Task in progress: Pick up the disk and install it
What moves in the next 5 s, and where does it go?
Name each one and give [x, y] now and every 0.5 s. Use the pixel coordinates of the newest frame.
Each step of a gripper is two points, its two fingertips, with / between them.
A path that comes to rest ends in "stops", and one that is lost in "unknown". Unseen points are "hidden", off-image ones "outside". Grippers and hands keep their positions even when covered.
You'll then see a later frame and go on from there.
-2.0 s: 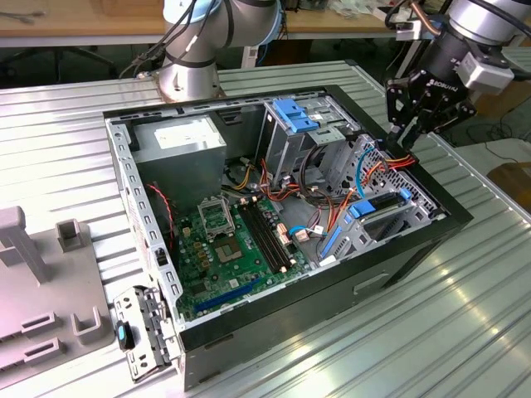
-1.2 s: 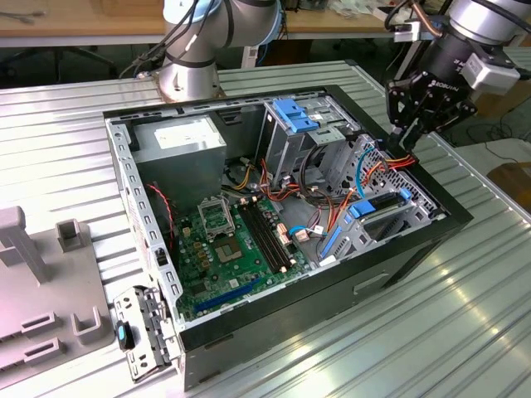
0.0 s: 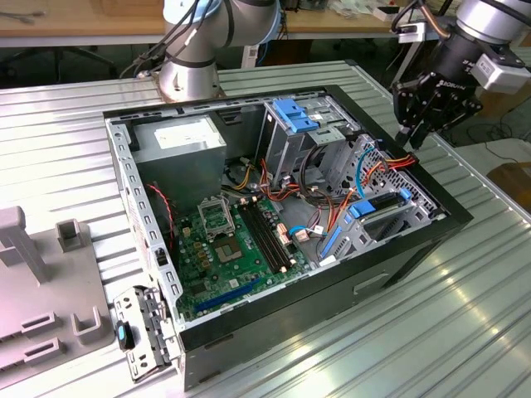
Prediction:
gripper: [401, 140]/[413, 142] [405, 142]/[417, 144] [405, 145]/[417, 147] [405, 146]/[417, 147] [405, 146]/[417, 147] [405, 146]/[417, 147] [405, 146]/[417, 147] [406, 147]/[417, 147] [406, 147]/[417, 147] [407, 148]/[418, 148] [409, 152]/[421, 151]

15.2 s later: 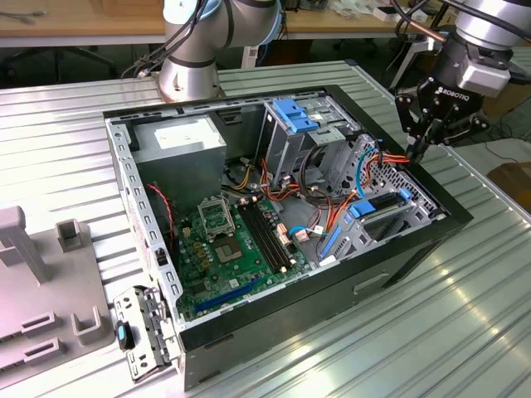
black power connector with coloured wires: [412, 161] [409, 162] [407, 162] [405, 163] [403, 164] [400, 164] [398, 165] [396, 165] stops
gripper: [411, 153]/[416, 154] [411, 153]/[415, 155] [411, 153]/[415, 155] [411, 153]/[415, 155] [406, 155]/[410, 157] [401, 157]/[406, 159] [400, 158]/[404, 160] [399, 159]/[403, 161] stops

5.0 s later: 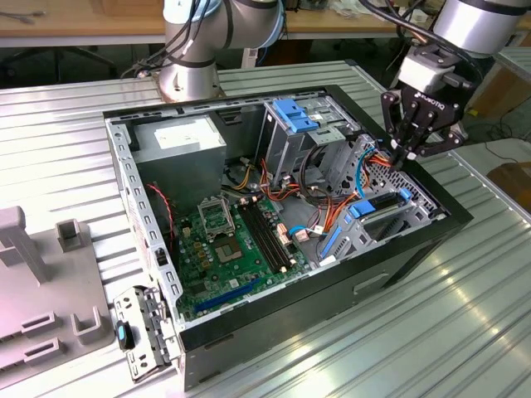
black power connector with coloured wires: [393, 167] [394, 169] [396, 172] [394, 172] [391, 172] [391, 175] [391, 178] [387, 180] [384, 182] stops
gripper: [397, 160]/[401, 163] [399, 163]/[403, 165] [400, 165]/[404, 167] [399, 165]/[403, 168] [397, 166]/[400, 169] [396, 167]/[399, 170] [397, 171]/[400, 174] [393, 173]/[396, 176] [388, 175]/[391, 178] stops

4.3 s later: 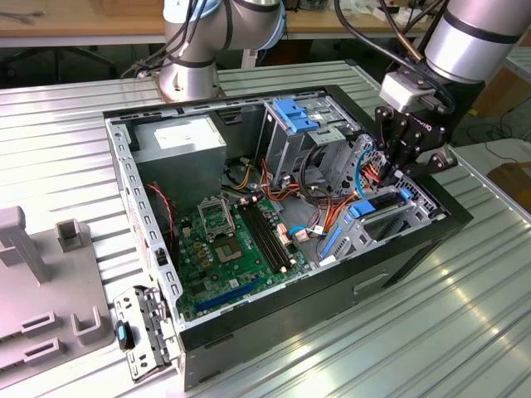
black power connector with coloured wires: [382, 183] [382, 184] [382, 185] [382, 185] [382, 186] [383, 186] [385, 187] [388, 189] stops
gripper: [388, 175]/[391, 179] [387, 177]/[390, 180] [387, 177]/[390, 181] [387, 178]/[390, 181] [388, 179]/[391, 182] [389, 180]/[392, 183] [391, 179]/[394, 183] [394, 181]/[397, 184] stops

